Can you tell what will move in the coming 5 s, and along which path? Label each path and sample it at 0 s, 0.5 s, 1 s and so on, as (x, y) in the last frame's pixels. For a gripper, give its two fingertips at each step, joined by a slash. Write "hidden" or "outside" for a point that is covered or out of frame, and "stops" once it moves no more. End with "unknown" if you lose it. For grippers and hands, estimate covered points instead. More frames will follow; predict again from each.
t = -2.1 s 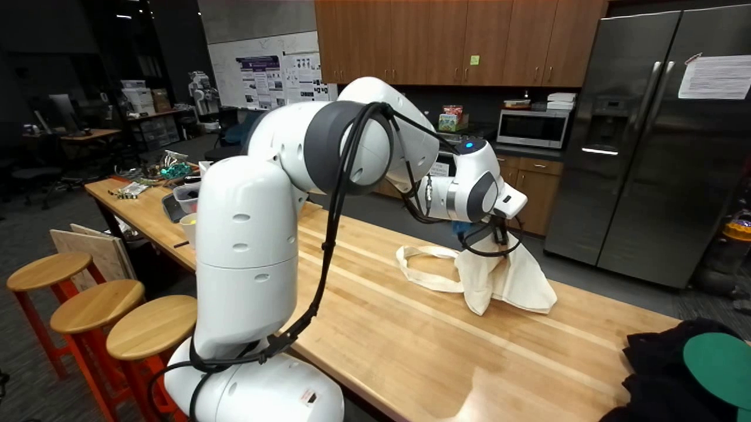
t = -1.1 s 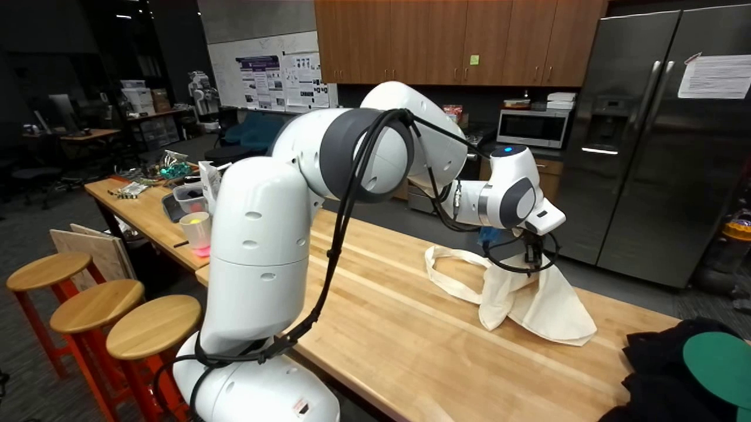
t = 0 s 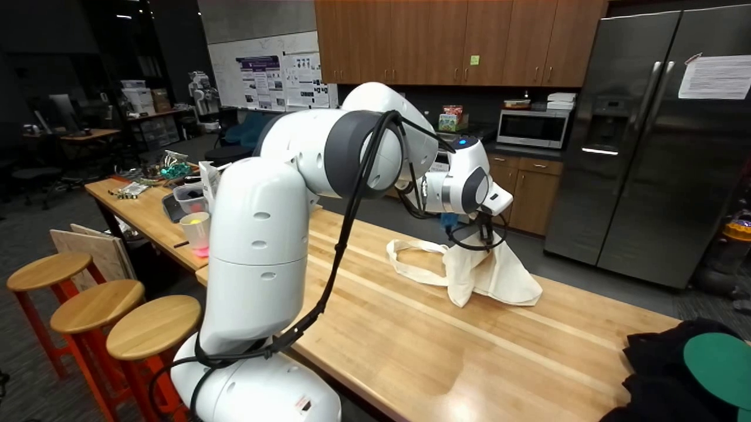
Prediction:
cream canvas tote bag: (480, 268) (456, 260) (437, 256) (426, 253) (415, 252) (410, 251) (414, 251) (427, 253) (439, 256) (449, 258) (459, 261)
gripper: (491, 243)/(491, 243) (467, 231)/(467, 230) (446, 225)/(446, 224) (434, 223)/(434, 223) (425, 222)/(424, 222) (418, 221)/(418, 221) (424, 220)/(424, 220) (439, 221)/(439, 220) (452, 224)/(451, 223) (463, 226)/(463, 225) (474, 228)/(473, 228)

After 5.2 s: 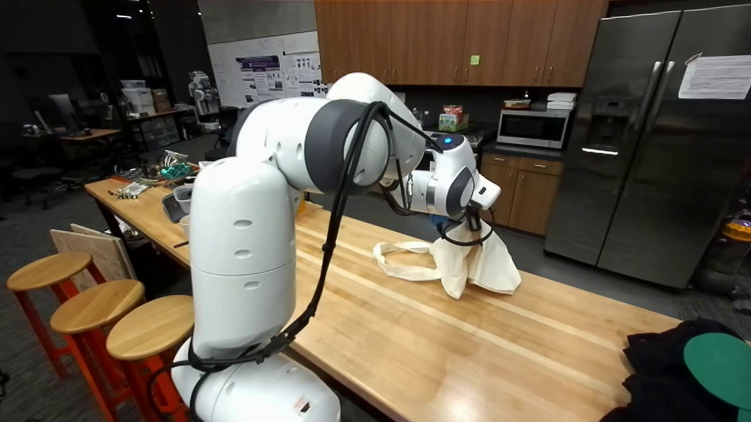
cream canvas tote bag: (462, 263) (469, 265) (476, 268) (483, 271) (485, 271) (477, 269) (460, 262) (443, 257) (433, 255) (422, 254) (416, 253)
gripper: (477, 229)/(477, 228) (485, 231)/(485, 230) (493, 234)/(493, 233) (500, 236)/(500, 235) (502, 237)/(502, 236) (495, 233)/(495, 232) (475, 227)/(475, 227) (457, 223)/(457, 222) (446, 222)/(445, 222) (434, 223)/(434, 222) (425, 223)/(424, 222)

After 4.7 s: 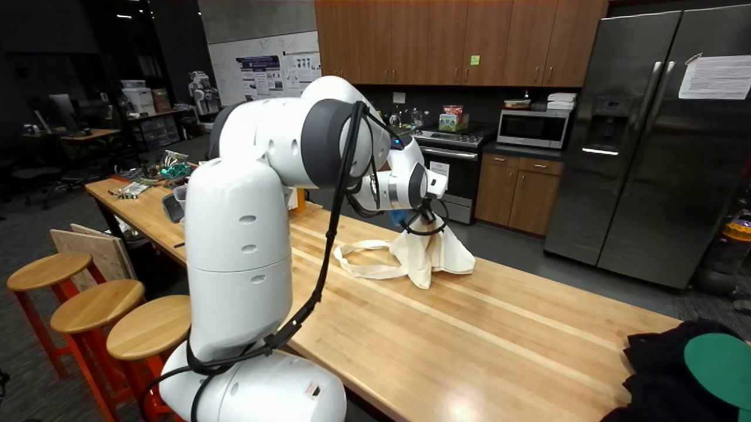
cream canvas tote bag: (419, 253) (415, 253) (416, 254) (418, 254) (426, 255) (436, 257) (445, 258) (450, 259) (456, 261) (464, 263) (471, 264)
gripper: (430, 223)/(430, 222) (424, 223)/(423, 222) (424, 223)/(424, 223) (428, 224)/(428, 223) (437, 224)/(436, 223) (447, 225)/(447, 224) (457, 226)/(457, 225) (464, 227)/(464, 226) (468, 228)/(468, 227) (477, 230)/(477, 229) (487, 231)/(487, 230)

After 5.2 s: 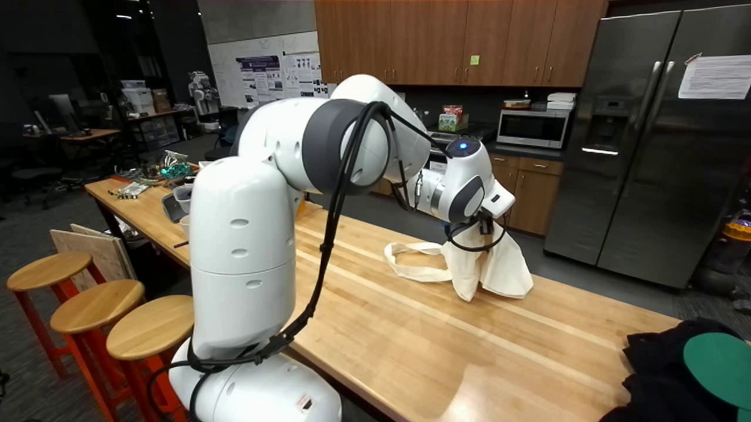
cream canvas tote bag: (474, 265) (476, 264) (476, 263) (472, 261) (463, 257) (450, 253) (438, 249) (431, 248) (426, 247) (422, 246) (419, 246)
gripper: (490, 230)/(490, 229) (493, 229)/(493, 228) (493, 228)/(493, 227) (490, 227)/(490, 226) (480, 224)/(480, 223) (463, 219)/(463, 218) (450, 217)/(449, 216) (442, 215)/(442, 214) (437, 214)/(437, 214) (434, 214)/(433, 213) (430, 213)/(430, 213)

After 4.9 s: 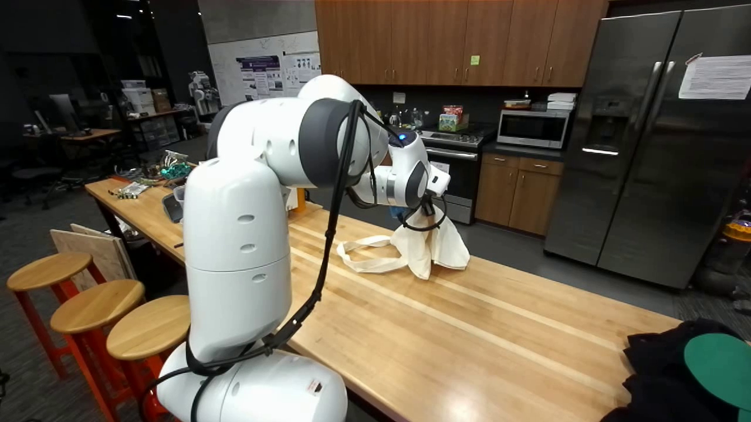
cream canvas tote bag: (419, 246) (419, 246) (427, 248) (438, 250) (449, 252) (458, 254) (465, 256) (472, 257) (477, 258) (482, 259) (483, 259)
gripper: (430, 213)/(430, 213) (431, 213)/(430, 213) (438, 215)/(437, 214) (451, 217)/(451, 216) (464, 219)/(464, 218) (474, 220)/(474, 219) (484, 221)/(484, 220) (492, 223)/(492, 222) (496, 224)/(496, 223) (502, 224)/(502, 223) (504, 224)/(504, 223)

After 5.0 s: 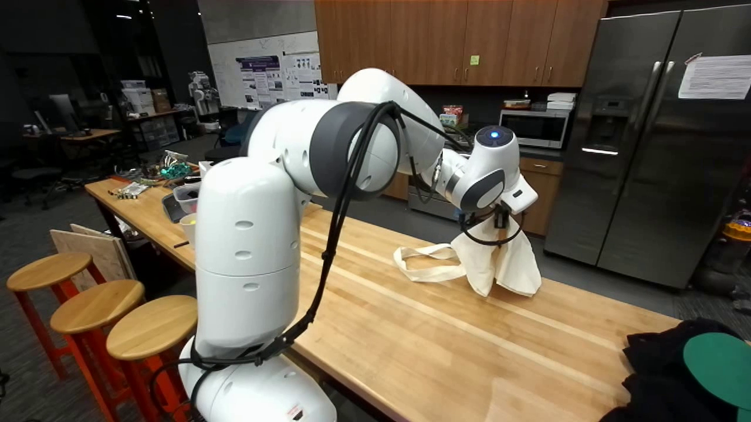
cream canvas tote bag: (483, 259) (481, 257) (470, 253) (460, 250) (451, 247) (442, 244) (434, 243) stops
gripper: (504, 224)/(504, 223) (501, 222)/(501, 222) (489, 218)/(489, 217) (475, 214)/(475, 214) (464, 212)/(464, 211) (455, 210)/(455, 209) (448, 209)/(447, 208) (439, 208)/(439, 208) stops

